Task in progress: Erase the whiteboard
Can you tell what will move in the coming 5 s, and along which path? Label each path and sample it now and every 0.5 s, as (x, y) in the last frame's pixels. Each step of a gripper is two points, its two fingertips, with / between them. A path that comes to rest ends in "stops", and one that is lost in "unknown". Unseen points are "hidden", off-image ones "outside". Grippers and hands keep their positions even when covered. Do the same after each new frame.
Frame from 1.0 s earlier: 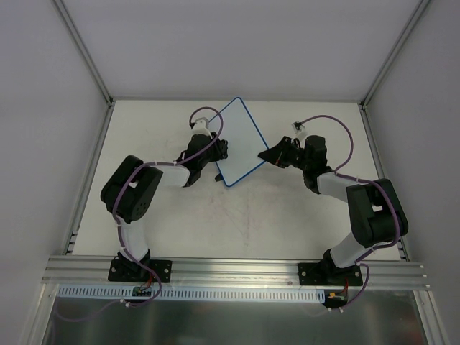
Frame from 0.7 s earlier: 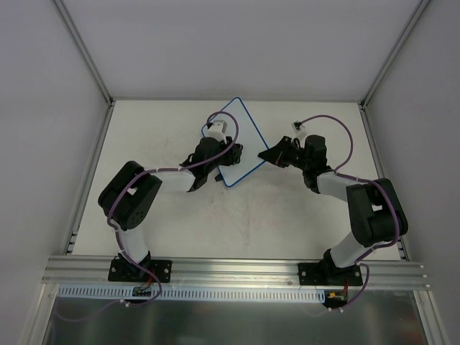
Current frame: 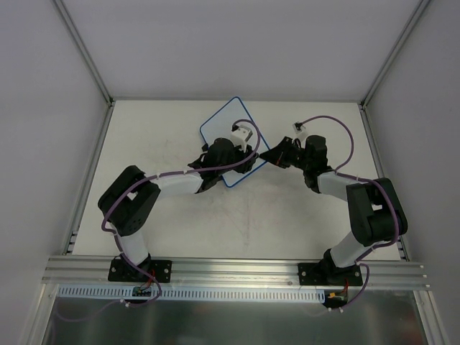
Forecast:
small black eraser: hidden hidden hidden hidden (233, 166) (246, 150) (249, 144) hidden hidden (181, 186) (184, 188)
left gripper: (257, 156)/(251, 165) (256, 167)/(249, 176) (255, 167)/(249, 176) (240, 169)/(235, 178) (235, 162)/(230, 172) (249, 145)/(243, 155) (250, 137)/(244, 147) (239, 121)/(233, 129) (195, 148)/(187, 150) (185, 188)/(177, 189) (190, 186)/(180, 188)

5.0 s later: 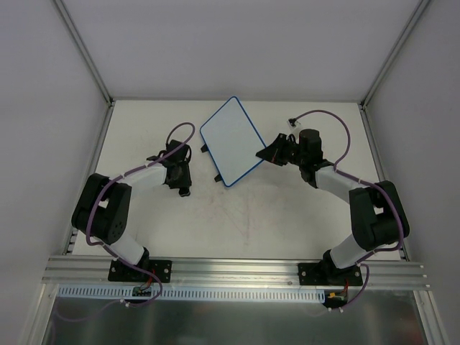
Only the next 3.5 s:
left gripper: (190, 186)/(180, 188) (192, 183)/(177, 186) (172, 150)/(158, 154) (157, 164)/(141, 169) (152, 166)/(136, 172) (150, 168)/(134, 175) (146, 171)/(131, 180) (146, 171)/(131, 181)
right gripper: (256, 155)/(259, 157) (256, 155)/(259, 157) (255, 155)/(259, 158) (252, 159)/(260, 162) (249, 162)/(262, 166) (263, 164)/(284, 174) (288, 179)/(302, 187) (291, 187)/(303, 193)

